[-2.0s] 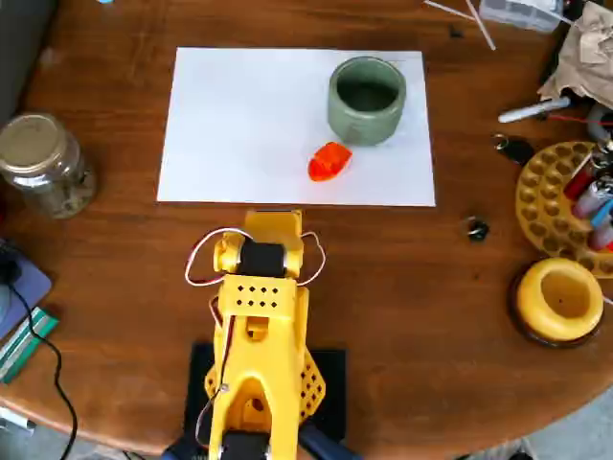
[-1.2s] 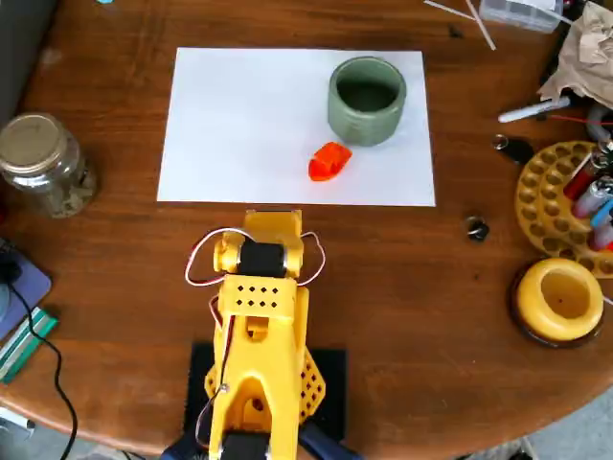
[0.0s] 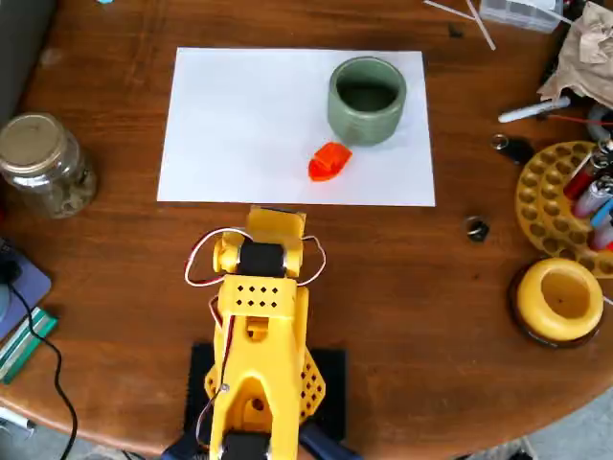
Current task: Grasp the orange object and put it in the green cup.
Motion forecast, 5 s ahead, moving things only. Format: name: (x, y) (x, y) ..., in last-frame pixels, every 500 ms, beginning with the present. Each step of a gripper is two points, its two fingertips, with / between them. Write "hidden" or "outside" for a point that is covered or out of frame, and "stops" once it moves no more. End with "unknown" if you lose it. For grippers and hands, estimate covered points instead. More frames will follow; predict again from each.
orange toy boat: (329, 161) (329, 161) (329, 161) (329, 161) (329, 161) (331, 161) (331, 161) (331, 161) (329, 157) (325, 153) (323, 137)
gripper: (278, 237)/(278, 237) (282, 224)/(282, 224) (299, 190)/(299, 190) (305, 187)/(305, 187) (312, 175)/(316, 177) (314, 172)/(338, 180) (303, 155)/(337, 167) (306, 147)/(339, 158) (311, 145)/(326, 151) (318, 144)/(325, 146) (311, 135)/(318, 138)

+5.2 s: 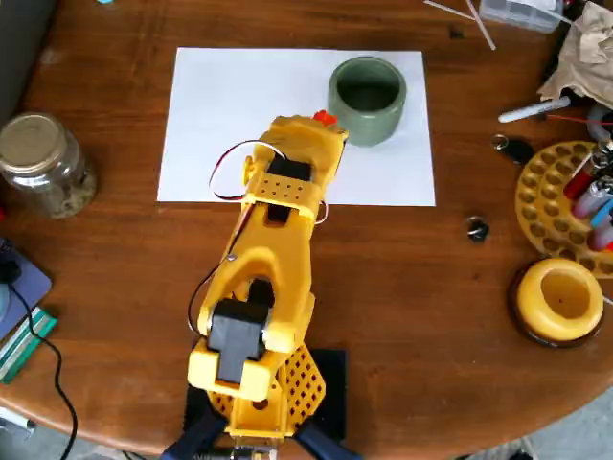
orange toy boat: (322, 127) (328, 90) (346, 66) (358, 58) (364, 62) hidden (368, 99) stops
gripper: (313, 121)/(320, 123) (319, 82)/(327, 84) (337, 53)/(344, 55) (352, 50)/(359, 52) (358, 53)/(366, 55) (356, 63)/(376, 68) (356, 59)/(379, 65) (344, 85)/(344, 85) (332, 138)/(332, 138) (308, 197)/(308, 197) (286, 238)/(286, 238)

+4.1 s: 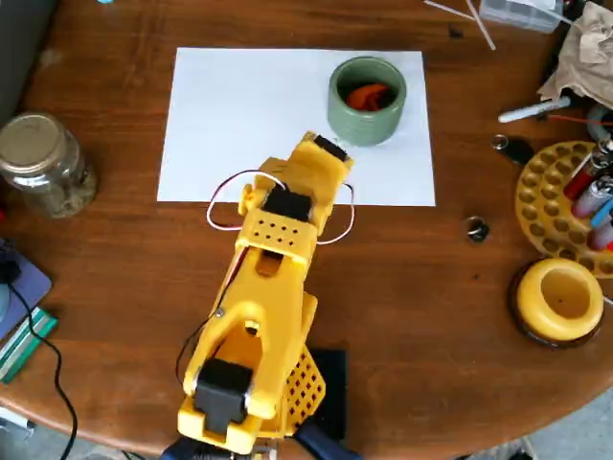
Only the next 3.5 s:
gripper: (325, 152)/(325, 152) (300, 207)/(300, 207) (286, 240)/(286, 240) stops

